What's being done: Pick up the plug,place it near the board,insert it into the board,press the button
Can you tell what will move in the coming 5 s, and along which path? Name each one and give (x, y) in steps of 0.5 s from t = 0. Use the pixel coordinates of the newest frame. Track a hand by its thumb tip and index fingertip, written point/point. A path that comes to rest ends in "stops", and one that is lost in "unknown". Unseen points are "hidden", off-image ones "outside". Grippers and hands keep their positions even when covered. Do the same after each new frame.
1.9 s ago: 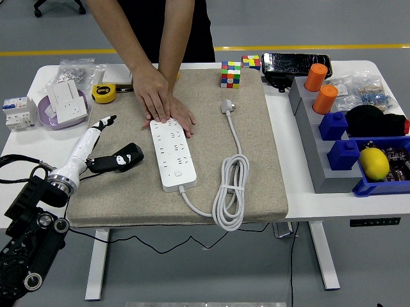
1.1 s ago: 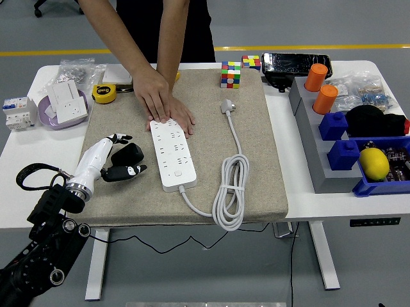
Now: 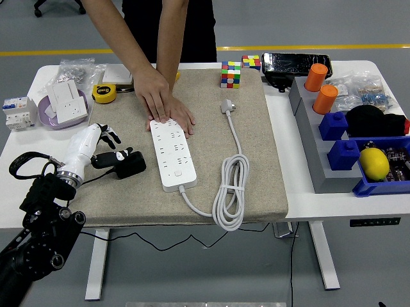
black power adapter plug: (129, 166) (129, 166) (129, 166) (129, 166) (129, 166) (129, 166) (129, 166) (127, 165) (124, 159) stops
left robot hand: (131, 149)/(120, 142) (140, 125)/(129, 118) (155, 141)/(143, 134) (149, 134)/(132, 116) (114, 116)/(110, 102) (69, 103)/(101, 104) (53, 101)/(94, 103) (51, 98)/(85, 101) (75, 98)/(84, 96) (111, 120)/(98, 96) (142, 151)/(124, 115)
human hand on the left: (168, 102)/(168, 119) (168, 102)/(168, 119) (168, 102)/(168, 119) (168, 102)/(168, 119) (168, 102)/(168, 119) (168, 102)/(168, 119) (147, 113)/(147, 127) (133, 146)/(132, 162) (132, 143)/(125, 151) (157, 114)/(149, 126) (174, 97)/(168, 115)

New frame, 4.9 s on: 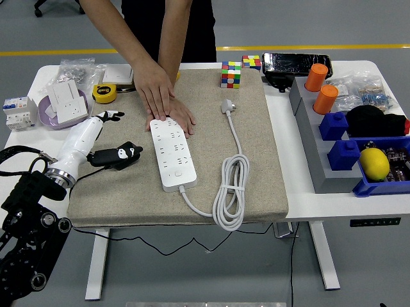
black power adapter plug: (123, 156) (123, 156) (123, 156) (123, 156) (123, 155) (126, 151) (141, 146) (156, 140) (162, 135) (166, 137) (160, 140)
left robot hand: (142, 149)/(124, 114) (143, 159)/(123, 122) (138, 166)/(120, 127) (133, 167)/(121, 138) (133, 165)/(120, 146) (138, 159)/(121, 145) (152, 154)/(136, 139) (165, 149)/(151, 133) (171, 147)/(158, 126) (172, 152)/(164, 126) (166, 153)/(159, 128)

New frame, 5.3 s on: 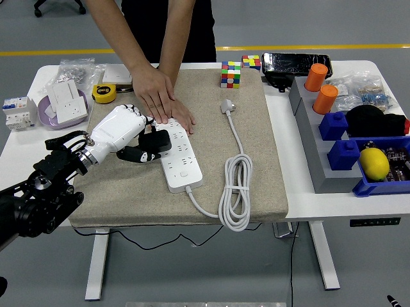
black power adapter plug: (155, 142) (157, 147) (155, 147) (154, 148) stops
left robot hand: (160, 155)/(154, 130) (162, 161)/(156, 136) (160, 160)/(154, 135) (160, 162)/(154, 136) (160, 164)/(155, 138) (160, 166)/(155, 139) (158, 166)/(159, 135) (157, 167)/(165, 130) (155, 151)/(156, 117) (152, 123)/(140, 95) (158, 125)/(154, 111)

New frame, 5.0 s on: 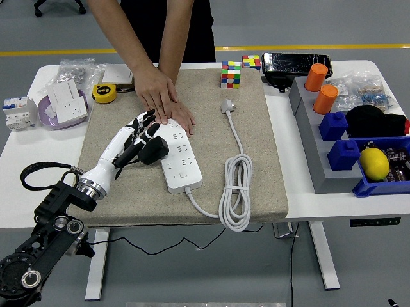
left robot hand: (158, 125)/(154, 111) (162, 146)/(152, 130) (174, 159)/(163, 137) (185, 165)/(173, 138) (191, 170)/(179, 139) (198, 174)/(187, 142) (204, 169)/(194, 138) (210, 157)/(201, 128) (193, 163)/(190, 135) (179, 177)/(190, 159) (173, 186)/(185, 169)

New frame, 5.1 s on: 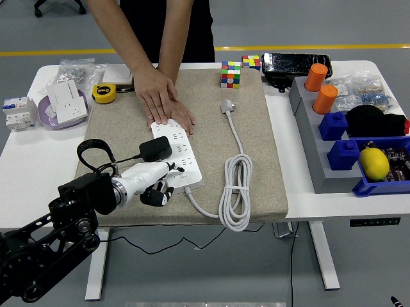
left robot hand: (172, 188)/(184, 171) (172, 191)/(184, 173) (172, 194)/(184, 174) (177, 183)/(189, 161) (186, 164)/(197, 139) (199, 182)/(199, 154) (190, 193)/(192, 164) (180, 188)/(186, 169) (172, 182)/(183, 171) (172, 185)/(183, 173) (172, 187)/(183, 175)

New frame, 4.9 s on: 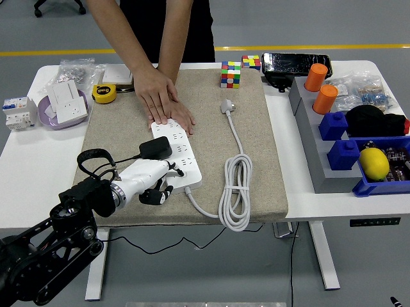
left robot hand: (172, 187)/(183, 175) (174, 183)/(185, 171) (185, 156)/(193, 142) (193, 135)/(188, 113) (189, 150)/(179, 119) (178, 159)/(170, 129) (169, 157)/(161, 133) (169, 156)/(157, 138) (169, 152)/(158, 136) (166, 139)/(156, 130) (173, 135)/(165, 123)

